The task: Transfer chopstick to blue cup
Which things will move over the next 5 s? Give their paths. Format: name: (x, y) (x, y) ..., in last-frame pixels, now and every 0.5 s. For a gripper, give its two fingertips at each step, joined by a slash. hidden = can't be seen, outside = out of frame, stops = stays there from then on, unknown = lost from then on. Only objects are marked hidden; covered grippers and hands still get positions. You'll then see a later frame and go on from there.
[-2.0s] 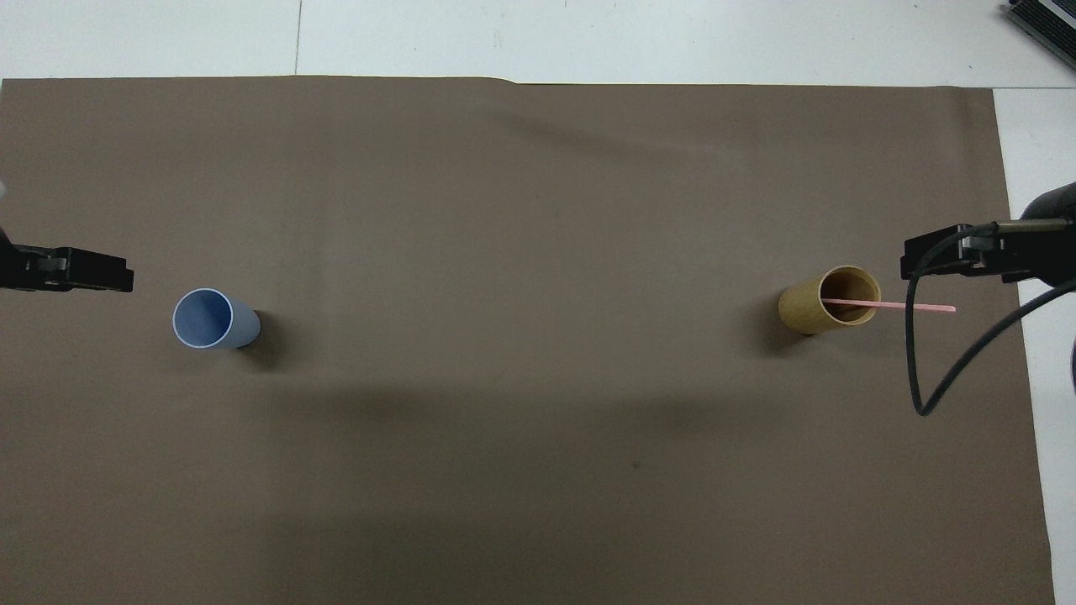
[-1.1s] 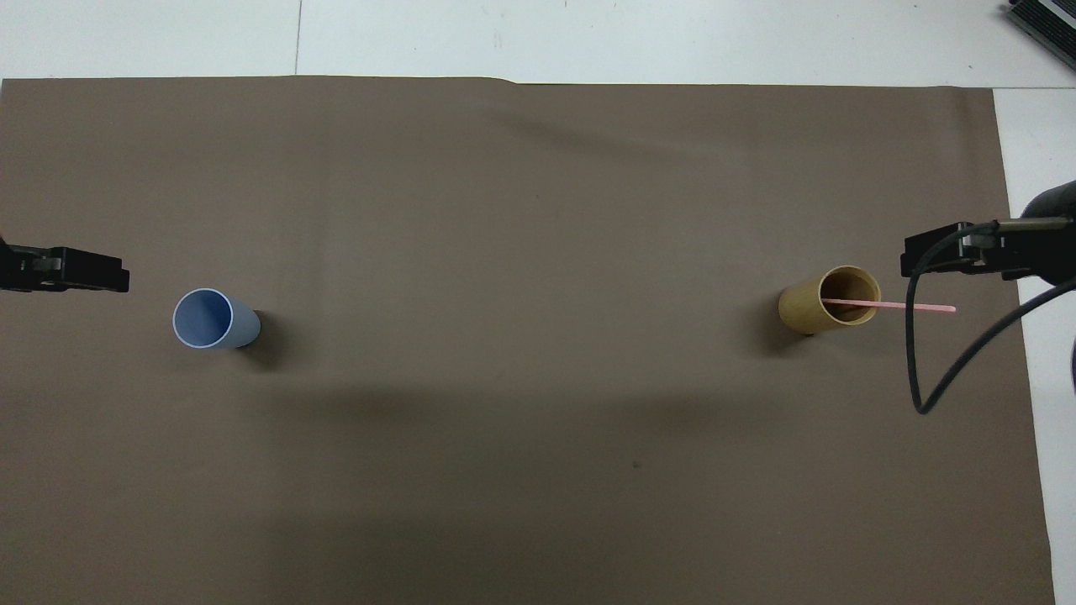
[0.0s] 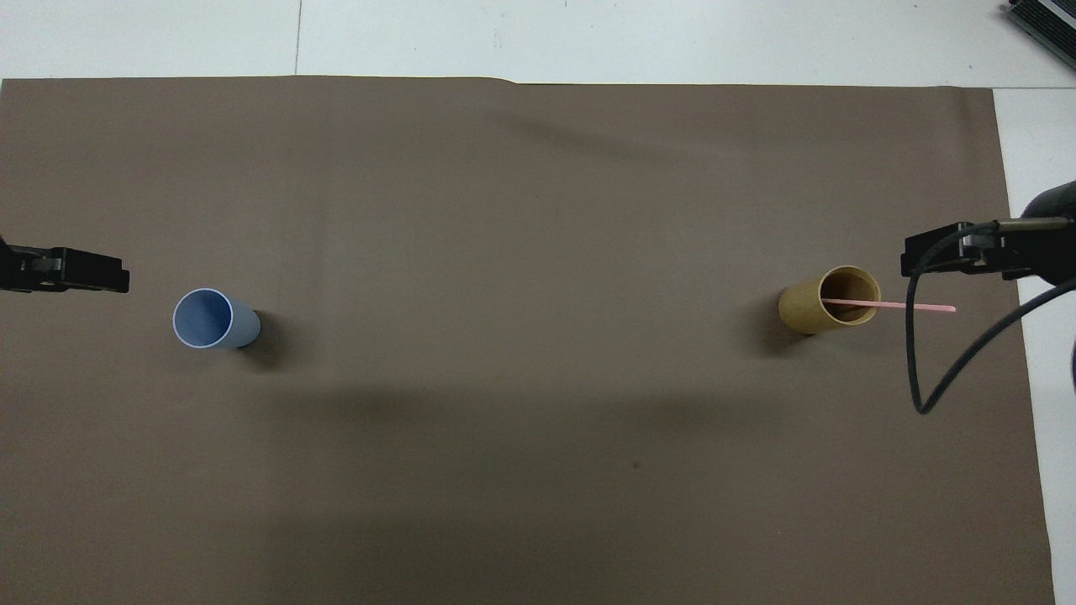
robot's left gripper: (118, 280)/(25, 280) (118, 280)/(25, 280) (118, 280)/(25, 280) (118, 280)/(25, 281) (118, 280)/(25, 281) (118, 280)/(25, 281) (118, 280)/(25, 281) (118, 280)/(25, 281) (115, 296)/(25, 298) (185, 318)/(113, 318) (200, 330)/(137, 328)
robot's right gripper: (1004, 267)/(909, 264) (1004, 267)/(909, 264) (1007, 267)/(911, 264) (1007, 267)/(911, 264) (1007, 267)/(911, 264) (1007, 267)/(911, 264) (1009, 266)/(913, 264) (1038, 257)/(944, 257) (1021, 263)/(939, 262) (990, 273)/(921, 270) (992, 282)/(926, 280)

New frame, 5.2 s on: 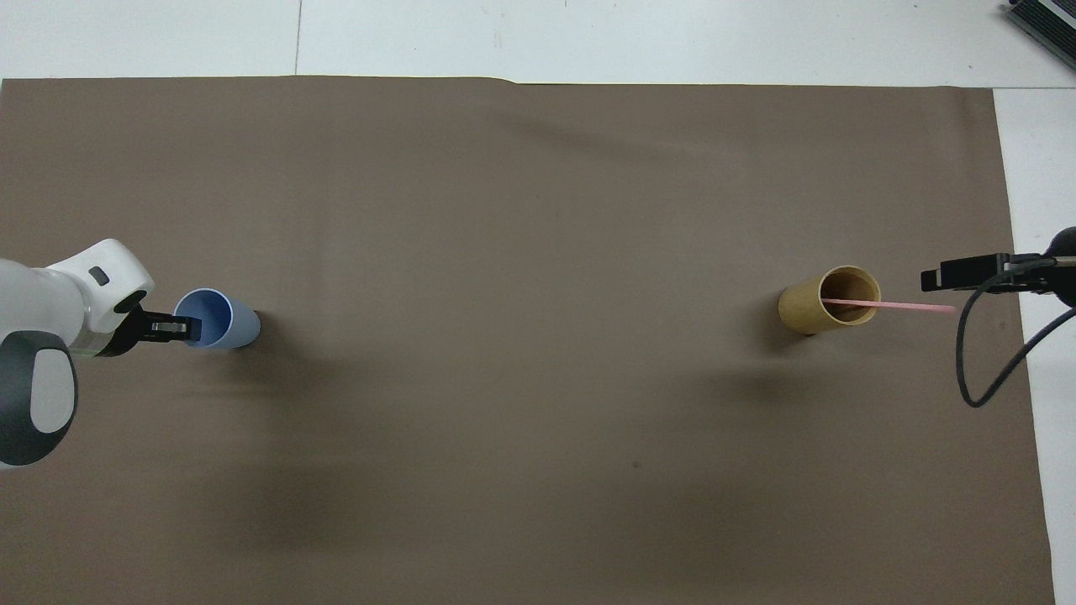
blue cup: (215, 319) (221, 328) (292, 326) (445, 358) (457, 362) stops
robot's left gripper: (195, 330)/(153, 329) (179, 327)/(176, 327) (265, 316)/(262, 317) (424, 360)/(421, 360) (432, 358)/(429, 358) (444, 356)/(428, 357) (468, 341)/(402, 348) (307, 309)/(226, 311) (155, 285)/(67, 287) (139, 287)/(45, 284) (133, 302)/(38, 300)
robot's right gripper: (992, 283)/(926, 280) (992, 282)/(926, 280) (993, 281)/(927, 279) (993, 281)/(928, 279) (985, 290)/(921, 287) (987, 308)/(924, 302) (981, 319)/(920, 312) (975, 317)/(933, 312) (969, 316)/(933, 307) (959, 321)/(925, 311) (950, 319)/(923, 310)

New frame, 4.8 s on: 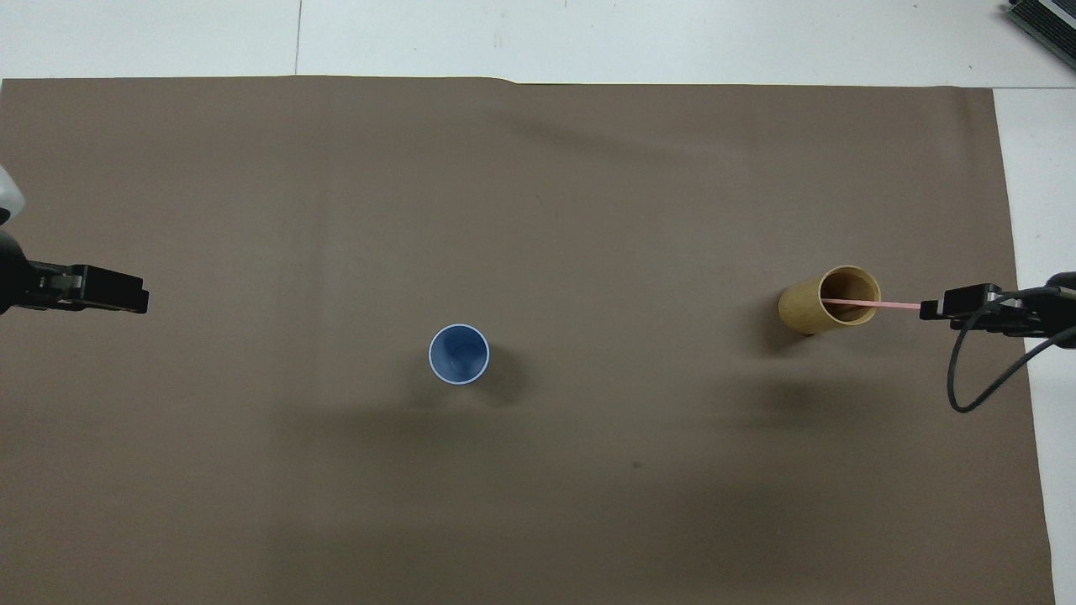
robot's left gripper: (137, 300)/(42, 298) (130, 303)/(36, 302) (132, 309)/(37, 307) (129, 317)/(34, 317) (130, 315)/(34, 314) (120, 314)/(24, 314) (121, 314)/(24, 314) (121, 314)/(24, 314) (121, 314)/(24, 314) (121, 314)/(24, 315) (103, 314)/(6, 317)
robot's right gripper: (953, 319)/(922, 309) (949, 318)/(924, 310) (954, 311)/(929, 303) (951, 312)/(927, 304) (942, 314)/(928, 309) (931, 308)/(928, 307) (930, 301)/(929, 301) (964, 289)/(963, 289) (975, 304)/(956, 298) (956, 325)/(923, 314) (941, 333)/(910, 322)

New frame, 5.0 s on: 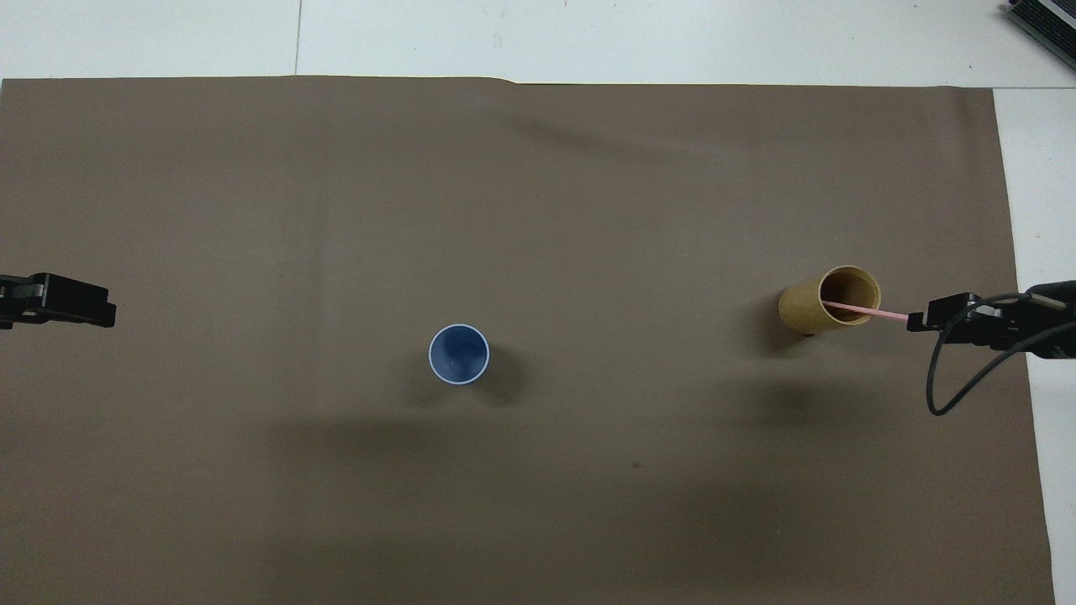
pink chopstick: (883, 314) (882, 315) (880, 317) (879, 318) (879, 314) (884, 311) (899, 307) (924, 310) (911, 323) (822, 338) (680, 334)
robot's right gripper: (941, 333)/(910, 322) (927, 328)/(913, 322) (927, 322)/(914, 317) (923, 327)/(911, 321) (916, 329)/(910, 326) (917, 328)/(912, 326) (935, 317)/(930, 315) (997, 328)/(990, 326) (988, 339)/(980, 337) (871, 354)/(862, 352) (719, 348)/(710, 344)

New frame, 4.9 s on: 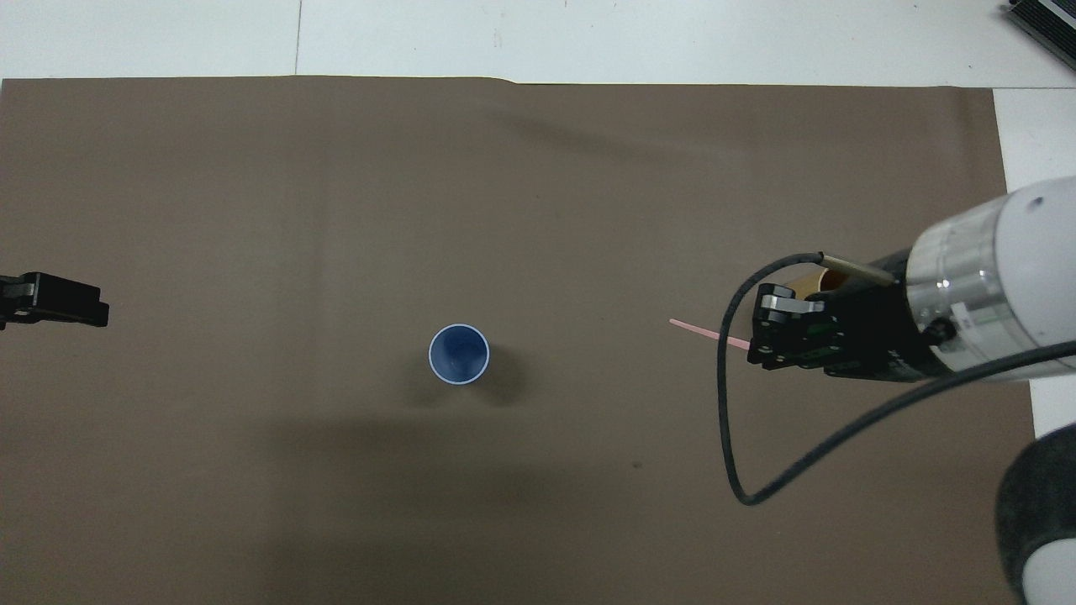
pink chopstick: (723, 338) (562, 324) hidden hidden hidden hidden hidden hidden (471, 387) stops
robot's right gripper: (763, 354)/(754, 351) (583, 337)/(575, 332) (472, 379)/(464, 374) (461, 367)/(454, 362) (463, 370)/(456, 365) (457, 367)/(451, 362) (458, 367)/(452, 362) (477, 378)/(435, 351) (499, 371)/(435, 329) (614, 333)/(536, 294) (842, 288)/(748, 266)

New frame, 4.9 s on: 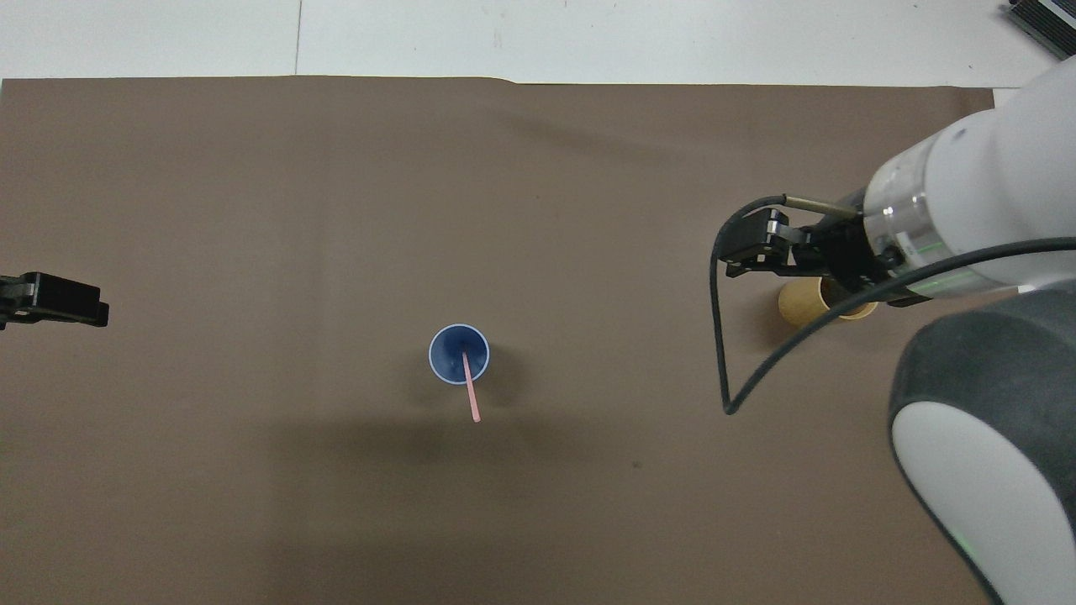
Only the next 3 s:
robot's right gripper: (824, 291)/(732, 266) (876, 274)/(779, 263) (952, 269)/(852, 266) (1011, 279)/(907, 274) (1007, 256)/(906, 248) (984, 266)/(886, 260) (982, 281)/(883, 276)

